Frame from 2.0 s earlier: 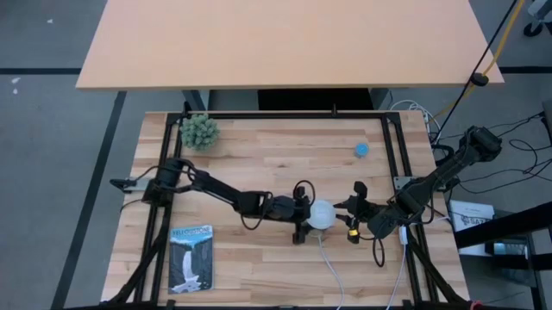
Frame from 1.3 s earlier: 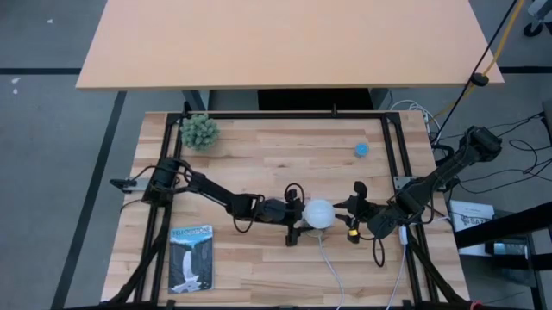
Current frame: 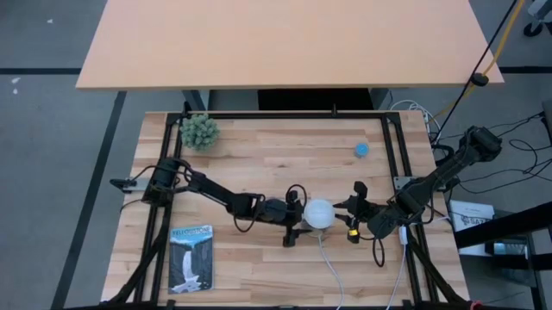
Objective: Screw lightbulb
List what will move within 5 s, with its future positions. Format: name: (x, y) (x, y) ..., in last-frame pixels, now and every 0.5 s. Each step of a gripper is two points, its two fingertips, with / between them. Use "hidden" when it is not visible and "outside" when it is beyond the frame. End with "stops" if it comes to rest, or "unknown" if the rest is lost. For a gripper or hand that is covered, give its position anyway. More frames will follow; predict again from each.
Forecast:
robot's left gripper: (312, 214)/(312, 230) (312, 213)/(312, 230) (309, 212)/(308, 229) (295, 211)/(296, 224) (295, 221)/(295, 222) (307, 229)/(307, 229) (313, 242)/(313, 242) (313, 236)/(313, 236) (314, 230)/(314, 230) stops
robot's right gripper: (331, 214)/(332, 207) (331, 214)/(332, 207) (335, 215)/(336, 209) (345, 223)/(345, 221) (351, 215)/(351, 215) (342, 209)/(342, 209) (334, 197)/(334, 197) (330, 196)/(330, 196) (324, 202)/(324, 202) (320, 207)/(320, 207) (320, 210)/(320, 210)

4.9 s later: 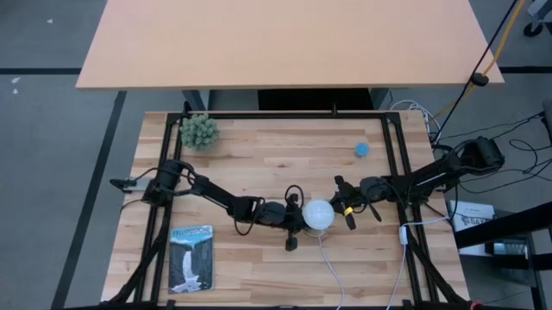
white lightbulb: (318, 214) (318, 214) (319, 214) (319, 214) (319, 214) (320, 214) (321, 216) (320, 216) (320, 222) (317, 236) (314, 251)
robot's left gripper: (315, 226)/(315, 226) (312, 224)/(312, 224) (312, 220)/(312, 220) (311, 221)/(311, 221) (312, 222)/(312, 222) (313, 220)/(313, 220) (313, 217)/(313, 217) (309, 215)/(309, 215) (312, 225)/(312, 225) (313, 222)/(313, 222) (313, 216)/(313, 216)
robot's right gripper: (320, 209)/(320, 209) (321, 213)/(321, 213) (323, 218)/(323, 218) (324, 215)/(324, 215) (321, 210)/(321, 210) (321, 212)/(321, 212) (323, 219)/(323, 219) (325, 221)/(325, 221) (322, 211)/(322, 211) (322, 217)/(322, 217) (323, 218)/(323, 218)

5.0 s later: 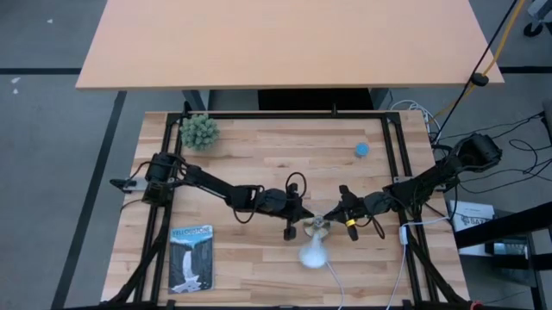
white lightbulb: (314, 251) (307, 277) (306, 294) (310, 295) (310, 295) (310, 295) (310, 295) (310, 295) (310, 295) (304, 288) (294, 280)
robot's left gripper: (313, 216)/(313, 216) (311, 212)/(311, 212) (310, 213)/(310, 213) (306, 214)/(306, 214) (295, 210)/(295, 210) (282, 218)/(282, 218) (284, 225)/(284, 225) (285, 217)/(285, 217) stops
robot's right gripper: (323, 218)/(323, 218) (326, 218)/(326, 218) (327, 218)/(327, 218) (328, 218)/(328, 218) (339, 216)/(339, 216) (345, 234)/(345, 234) (336, 250)/(336, 250) (324, 268)/(324, 262) (323, 295)/(320, 283) (313, 296)/(310, 284) (309, 260)/(310, 249)

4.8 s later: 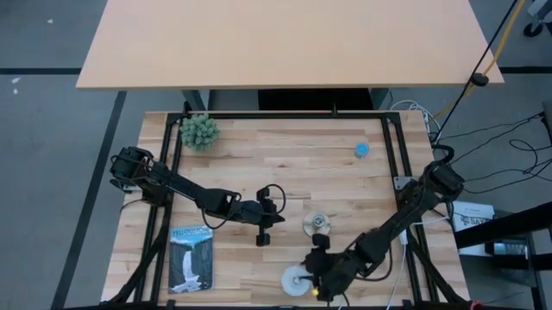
white lightbulb: (296, 281) (292, 279) (291, 278) (290, 278) (288, 271) (281, 240) (279, 233) stops
robot's left gripper: (284, 220)/(284, 220) (284, 219)/(284, 219) (285, 218)/(285, 218) (285, 218)/(285, 218) (284, 219)/(284, 219) (273, 206)/(273, 206) (259, 211)/(259, 211) (259, 210)/(259, 210) (262, 207)/(262, 207) stops
robot's right gripper: (302, 277)/(302, 265) (311, 277)/(311, 266) (308, 275)/(308, 264) (305, 285)/(305, 274) (289, 283)/(289, 282) (291, 241)/(291, 241) (290, 231)/(290, 231) (284, 234)/(285, 222) (288, 236)/(289, 223) (279, 234)/(282, 221) (266, 228)/(268, 219)

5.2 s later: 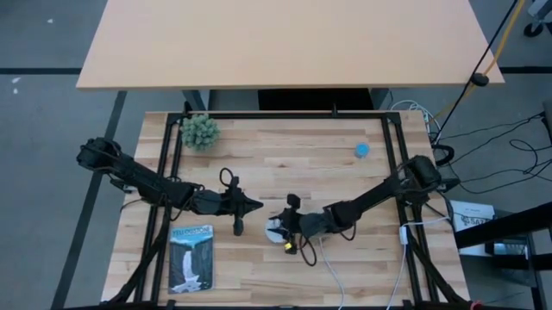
white lightbulb: (278, 230) (312, 216) (346, 202) (353, 203) (344, 207) (344, 207) (344, 207) (341, 202) (325, 195) (309, 202) (304, 210)
robot's left gripper: (263, 205)/(263, 205) (265, 201)/(265, 201) (266, 200)/(266, 200) (266, 199)/(266, 199) (266, 199)/(266, 199) (266, 200)/(266, 200) (265, 199)/(265, 199) (285, 202)/(285, 202) (289, 199)/(289, 199) stops
robot's right gripper: (268, 227)/(269, 219) (309, 207)/(310, 198) (353, 203)/(353, 196) (343, 210)/(340, 203) (338, 215)/(333, 202) (339, 211)/(338, 198) (347, 240)/(347, 239) (356, 216)/(356, 216) (353, 186)/(353, 186) (333, 184)/(333, 183) (321, 197)/(322, 190)

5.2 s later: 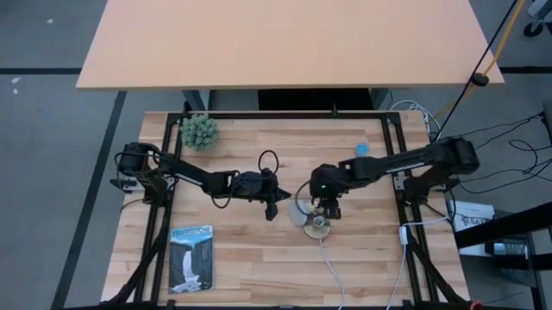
white lightbulb: (304, 212) (298, 211) (292, 205) (302, 191) (331, 183) (328, 195) (316, 207) (311, 206) (312, 207) (314, 207) (319, 207)
robot's left gripper: (290, 196)/(290, 196) (288, 202)/(288, 202) (288, 202)/(288, 202) (290, 203)/(290, 203) (290, 206)/(290, 206) (290, 208)/(290, 208) (289, 209)/(289, 209) (304, 217)/(304, 217) (306, 210)/(306, 210) (309, 206)/(309, 206) (310, 207)/(310, 207)
robot's right gripper: (319, 204)/(319, 195) (307, 214)/(305, 202) (297, 208)/(296, 199) (298, 195)/(298, 188) (335, 188)/(336, 181) (334, 205)/(334, 198) (318, 215)/(319, 207) (313, 214)/(314, 207) stops

